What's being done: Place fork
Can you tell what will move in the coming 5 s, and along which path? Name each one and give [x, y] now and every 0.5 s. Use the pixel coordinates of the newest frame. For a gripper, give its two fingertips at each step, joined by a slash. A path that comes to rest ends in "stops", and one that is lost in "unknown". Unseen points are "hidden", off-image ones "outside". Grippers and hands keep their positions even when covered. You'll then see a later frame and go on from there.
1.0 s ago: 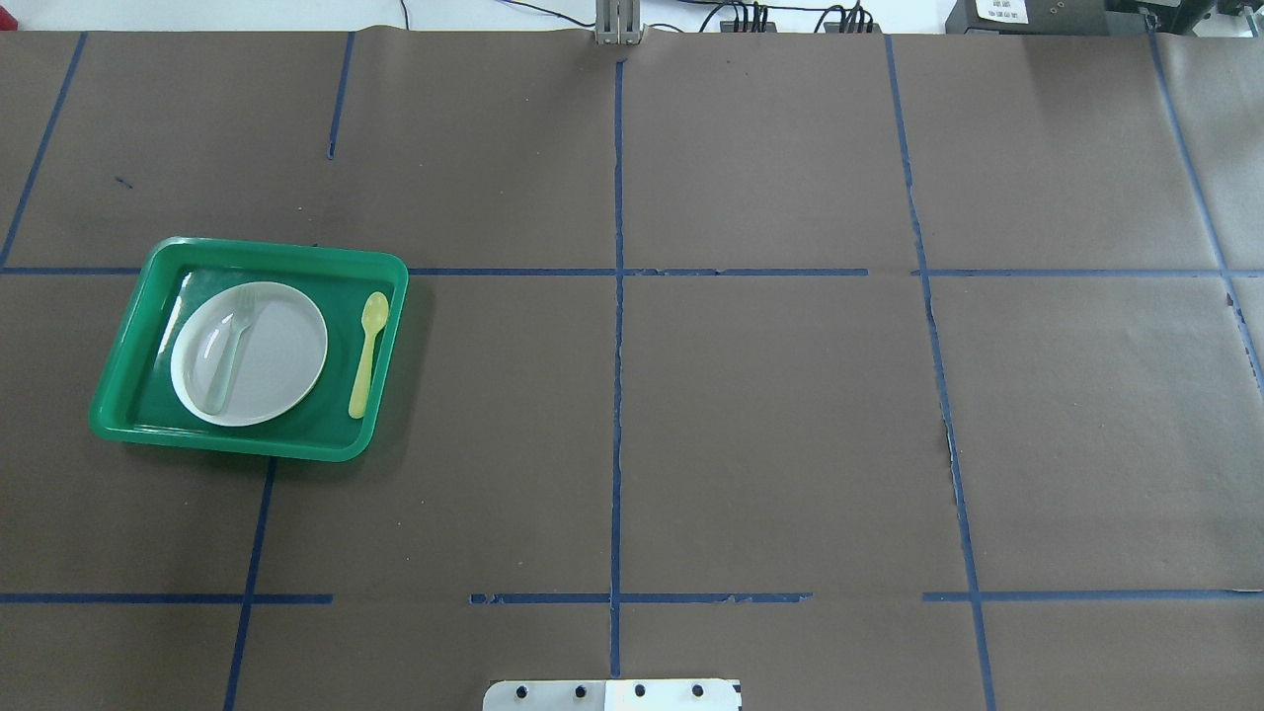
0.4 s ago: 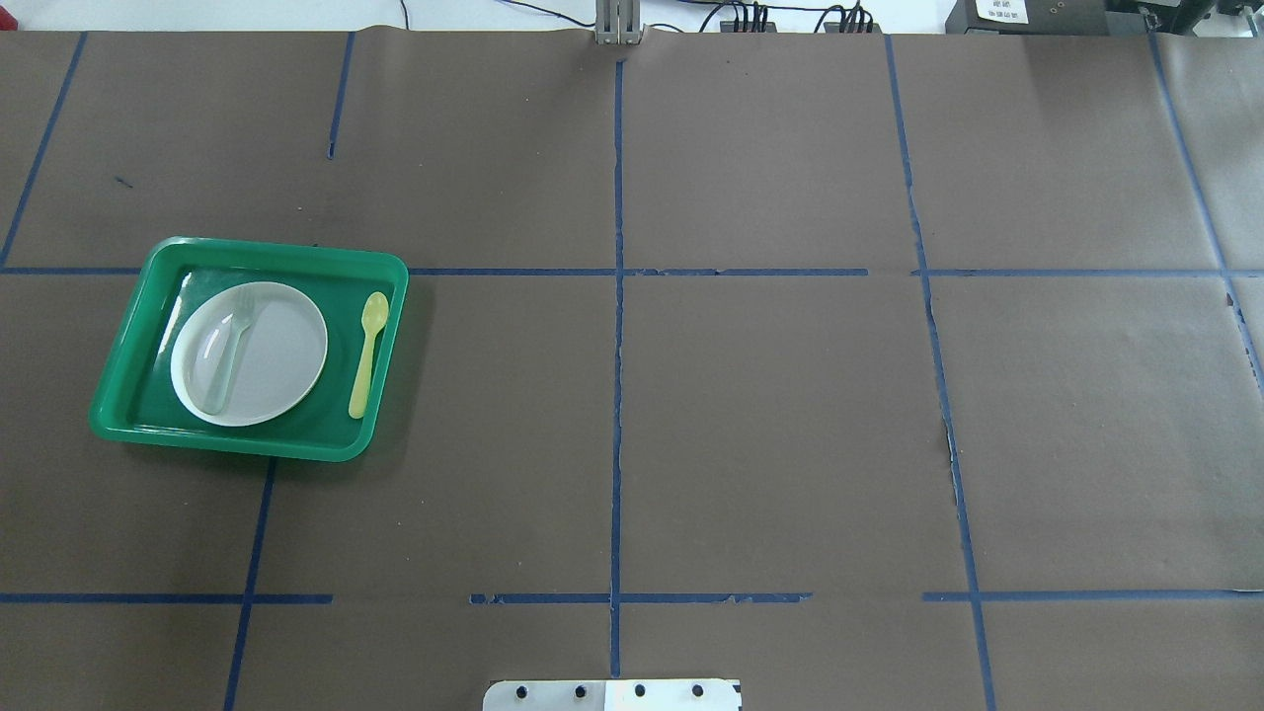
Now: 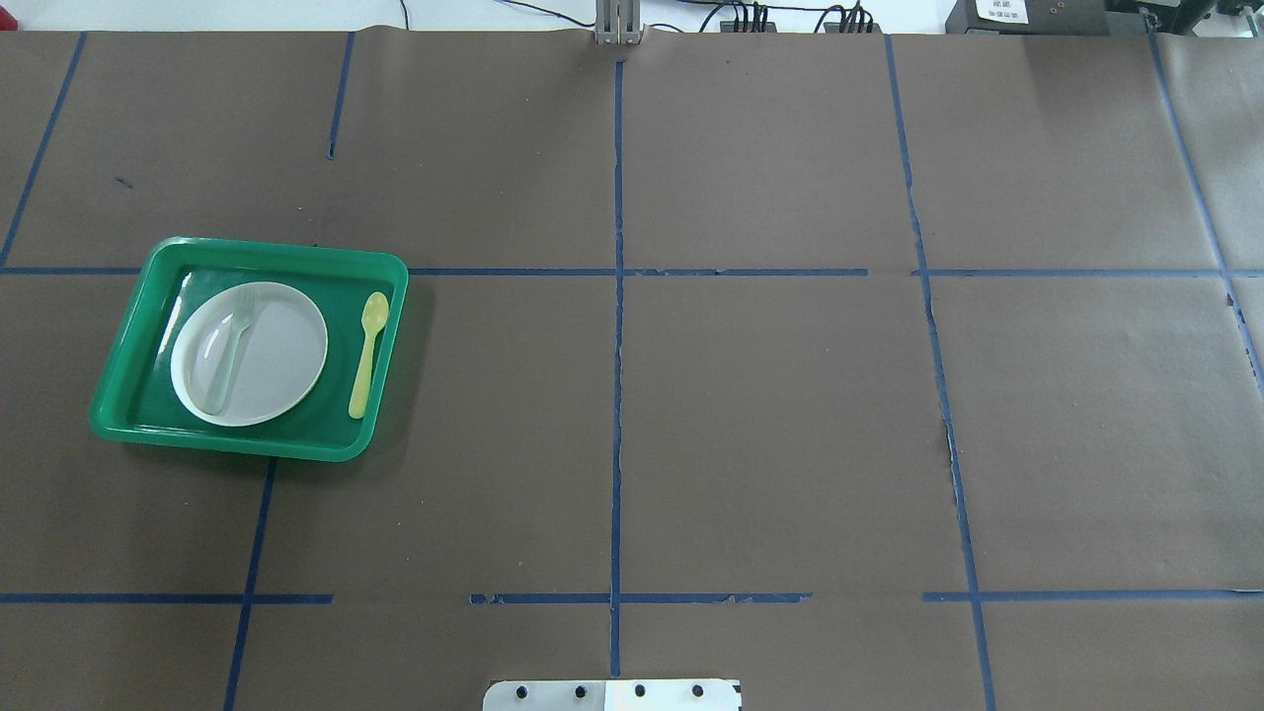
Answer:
pale green plastic fork: [231, 352] [231, 352] [231, 352] [231, 352] [231, 352] [230, 352] [226, 351] [221, 344] [188, 309] [148, 291] [137, 291]
robot's left gripper: outside outside/[26, 298] [117, 317]/[188, 325] [180, 347]/[240, 354] [198, 353]/[251, 360] [206, 362]/[246, 367] [217, 366]/[237, 369] [227, 364]/[234, 365] [194, 327]/[201, 328] [139, 305]/[146, 306] [140, 315]/[147, 316]

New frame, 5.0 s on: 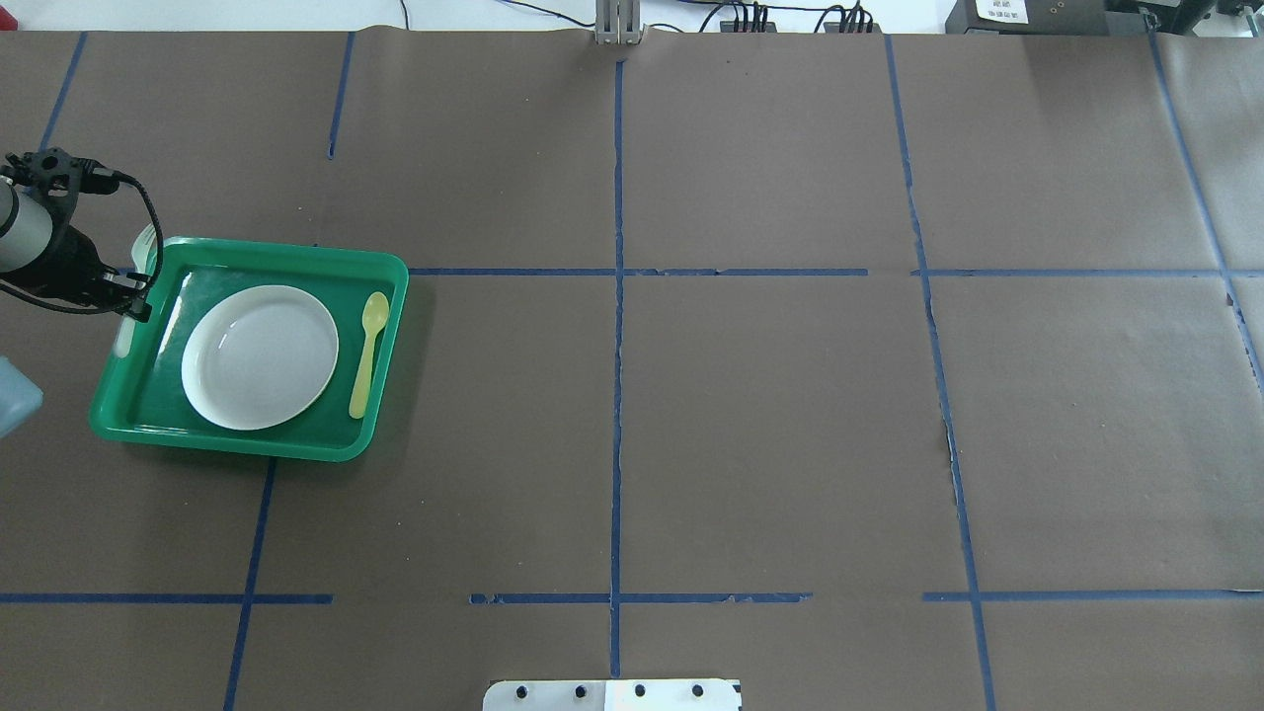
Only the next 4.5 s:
pale green plastic fork: [136, 290] [156, 314] [179, 335] [194, 338] stops
robot's left gripper: [140, 315]/[147, 316] [159, 335]/[166, 336] [166, 350]/[180, 352] [136, 346]/[197, 354] [93, 311]/[166, 320] outside outside outside stops

